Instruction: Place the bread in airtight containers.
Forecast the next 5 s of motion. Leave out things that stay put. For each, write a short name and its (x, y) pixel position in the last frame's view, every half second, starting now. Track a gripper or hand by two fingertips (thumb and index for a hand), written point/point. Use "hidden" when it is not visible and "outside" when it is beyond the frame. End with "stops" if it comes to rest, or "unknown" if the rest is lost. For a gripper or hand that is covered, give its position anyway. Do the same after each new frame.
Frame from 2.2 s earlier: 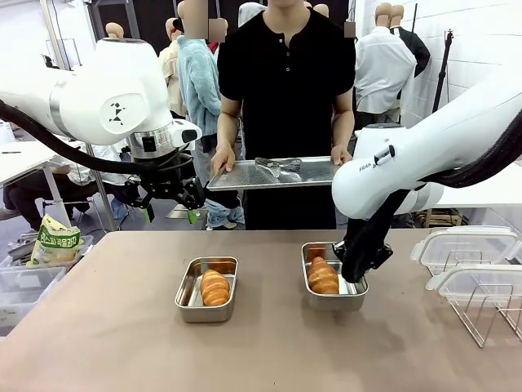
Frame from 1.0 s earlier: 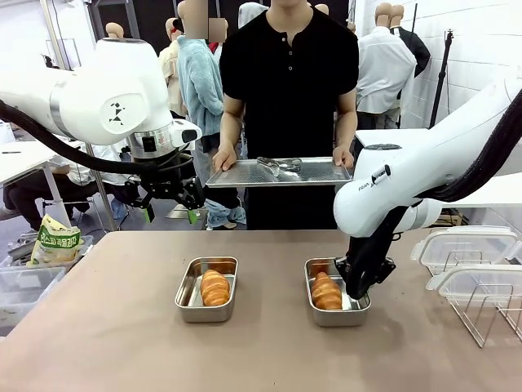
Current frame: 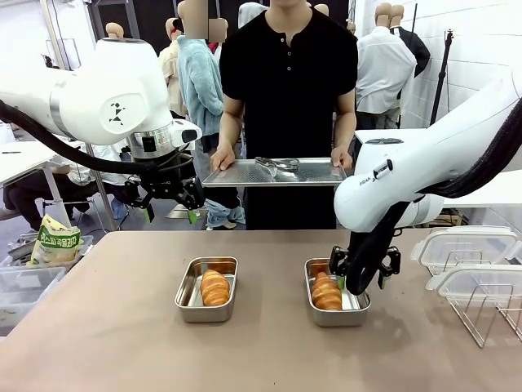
flat metal tray: (277, 172) (321, 162) (366, 151) (396, 152) (417, 161) (434, 168) stops
metal tongs: (277, 166) hidden hidden hidden hidden hidden hidden hidden hidden hidden (427, 166)
hand on the left: (223, 169)/(213, 174) (277, 164)/(269, 171) (331, 159)/(324, 168) (376, 162)/(370, 171) (414, 171)/(409, 179) (434, 181)/(429, 188) (377, 194)/(372, 200) (320, 206)/(314, 213) (263, 219)/(257, 225) (232, 226)/(226, 233) (240, 226)/(234, 234)
hand on the right: (336, 165)/(346, 170) (350, 152)/(359, 157) (363, 138)/(372, 145) outside outside outside outside outside outside (343, 216)/(347, 223) (348, 225)/(354, 231)
robot's right gripper: (380, 287)/(343, 286) (379, 287)/(342, 286) (379, 285)/(342, 284) (381, 249)/(342, 249) (388, 220)/(347, 220) (389, 217)/(348, 217) (423, 203)/(379, 206) (423, 203)/(379, 206) (430, 205)/(388, 210) (430, 204)/(388, 208) (454, 205)/(419, 213)

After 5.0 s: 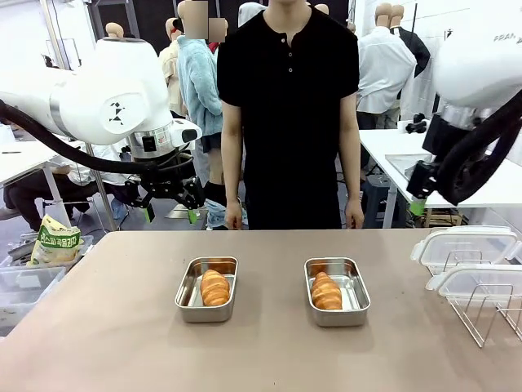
hand on the left: (240, 226)/(234, 234) (253, 226)/(247, 234) (254, 226)/(247, 234) (244, 227)/(237, 234) (237, 228)/(230, 235) stops
hand on the right: (348, 225)/(354, 231) (359, 225)/(364, 232) (356, 225)/(361, 232) (346, 226)/(352, 233) (341, 226)/(346, 234) stops
robot's right gripper: (454, 205)/(419, 213) (491, 206)/(489, 222) (511, 209)/outside (506, 216)/outside (508, 215)/outside (508, 218)/outside (497, 239)/outside (490, 253)/outside (490, 258)/outside (487, 267)/(520, 294) (485, 277)/(513, 300)

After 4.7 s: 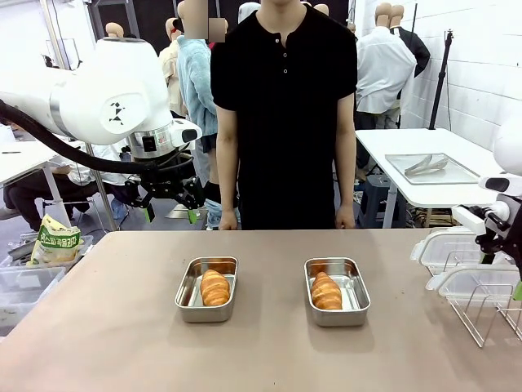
clear plastic snap lid: (488, 284) (489, 286) (489, 284) (490, 281) (494, 270) (509, 257) (513, 240) (505, 226) (485, 207) (416, 175) (360, 163)
robot's right gripper: (485, 271)/(518, 299) (487, 280)/(508, 297) (492, 277)/(496, 281) (491, 277)/(494, 279) (498, 261)/(501, 263) outside outside outside (512, 196)/(516, 199) (425, 165)/(430, 168) (367, 155)/(370, 158)

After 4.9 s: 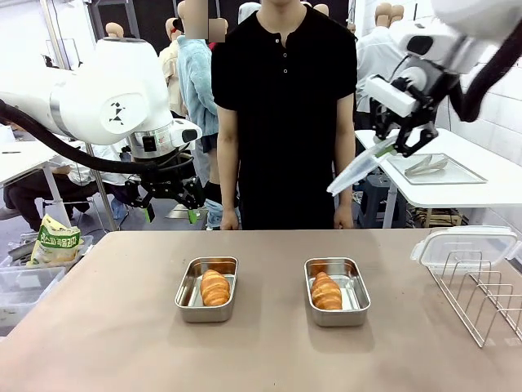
clear plastic snap lid: (363, 165) (347, 155) (347, 156) (347, 156) (347, 155) (347, 155) (347, 155) (348, 153) (348, 152) (345, 154) (341, 156)
hand on the left: (237, 228)/(229, 236) (237, 228)/(229, 236) (237, 228)/(230, 235) (266, 197)/(268, 205) (308, 177)/(322, 185) (318, 174)/(333, 182) (318, 175)/(333, 182) (318, 174)/(332, 181) (314, 176)/(329, 182) (309, 179)/(323, 185) (306, 180)/(319, 186)
hand on the right: (336, 226)/(342, 234) (335, 226)/(341, 234) (335, 226)/(342, 234) (349, 181)/(346, 199) (361, 144)/(362, 164) (364, 138)/(365, 158) (365, 138)/(365, 158) (365, 138)/(365, 158) (365, 136)/(360, 158) (363, 136)/(353, 159) (359, 139)/(346, 161)
robot's right gripper: (373, 157)/(377, 159) (358, 147)/(361, 150) (358, 148)/(361, 150) (359, 148)/(362, 150) (359, 148)/(362, 150) (359, 148)/(362, 150) (359, 148)/(362, 150) (354, 144)/(367, 153) (348, 135)/(377, 156) (349, 135)/(383, 158) (349, 134)/(382, 157)

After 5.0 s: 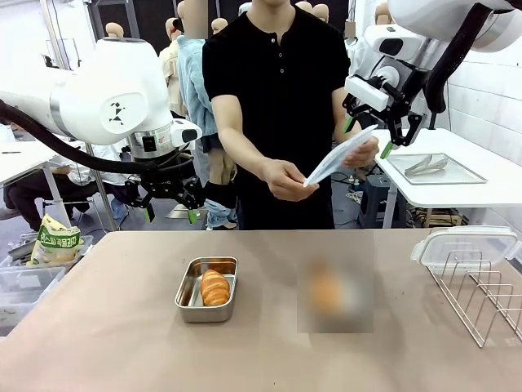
clear plastic snap lid: (341, 156) (248, 219) (209, 278) (207, 282) stops
hand on the left: (306, 180)/(319, 186) (226, 216)/(217, 233) (188, 275)/(168, 285) (186, 279)/(173, 286) (197, 266)/(184, 275) (207, 253)/(194, 262) (213, 241)/(203, 249) (219, 229)/(212, 236) (228, 227)/(221, 235) (240, 228)/(233, 236) (245, 228)/(237, 235)
hand on the right: (359, 139)/(346, 161) (272, 213)/(280, 224) (234, 269)/(250, 283) (231, 272)/(244, 286) (213, 279)/(218, 293) (230, 269)/(233, 281) (273, 247)/(277, 257) (316, 226)/(321, 233) (329, 224)/(333, 231) (335, 226)/(340, 233) (337, 226)/(343, 233)
robot's right gripper: (349, 134)/(382, 157) (349, 134)/(382, 157) (349, 134)/(382, 157) (349, 134)/(382, 157) (349, 134)/(382, 157) (349, 134)/(382, 157) (349, 134)/(382, 157) (349, 134)/(382, 157) (350, 133)/(383, 156) (406, 133)/(442, 152) (432, 163)/(466, 179)

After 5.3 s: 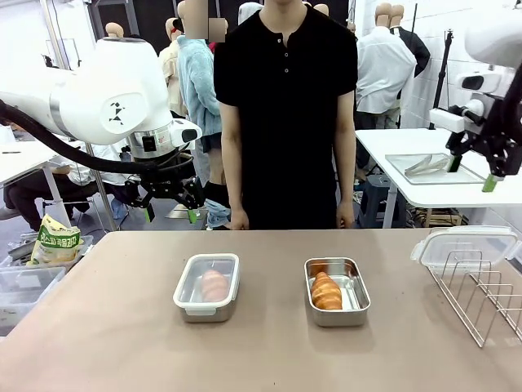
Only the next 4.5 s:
robot's right gripper: (455, 176)/(486, 194) (455, 201)/(486, 223) (462, 208)/(494, 230) (459, 206)/(489, 229) (458, 210)/(488, 233) (454, 223)/(483, 245) (449, 232)/(475, 255) (452, 236)/(477, 259) (452, 238)/(472, 257) (457, 244)/(464, 251)

